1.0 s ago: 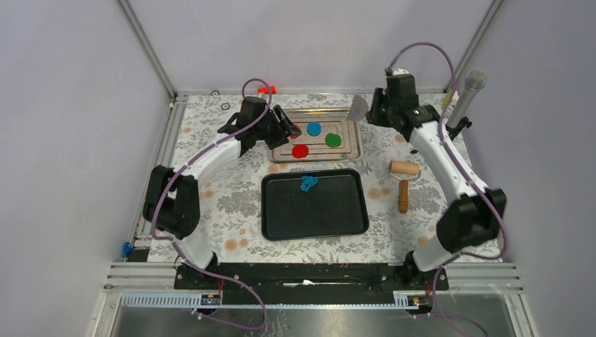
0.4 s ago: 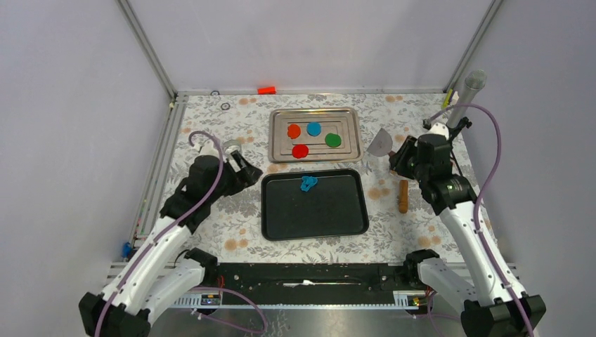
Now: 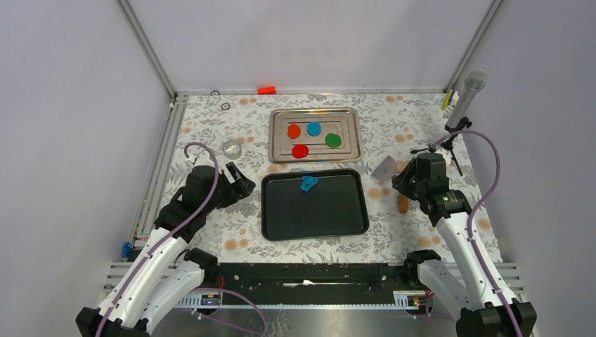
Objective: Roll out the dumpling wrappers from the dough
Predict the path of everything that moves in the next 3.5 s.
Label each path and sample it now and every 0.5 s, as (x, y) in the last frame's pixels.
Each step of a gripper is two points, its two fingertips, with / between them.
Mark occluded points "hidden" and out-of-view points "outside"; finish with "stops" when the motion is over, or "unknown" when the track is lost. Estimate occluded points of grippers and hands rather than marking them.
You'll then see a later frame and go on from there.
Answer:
metal spatula with wooden handle: (393, 176) (396, 181) (391, 177) (386, 172) (386, 170) (386, 167) stops
robot's left gripper: (234, 192)/(253, 183) (230, 202)/(249, 192) (230, 201)/(249, 192) (232, 200)/(250, 190) (233, 200)/(252, 191) (235, 201)/(255, 193) (231, 199)/(254, 192) (223, 200)/(248, 192)
robot's right gripper: (395, 180)/(401, 183) (397, 185)/(401, 191) (387, 186)/(389, 192) (386, 173)/(387, 179) (384, 152)/(387, 174) (396, 154)/(411, 175) (407, 162)/(429, 180) (406, 174)/(428, 191)

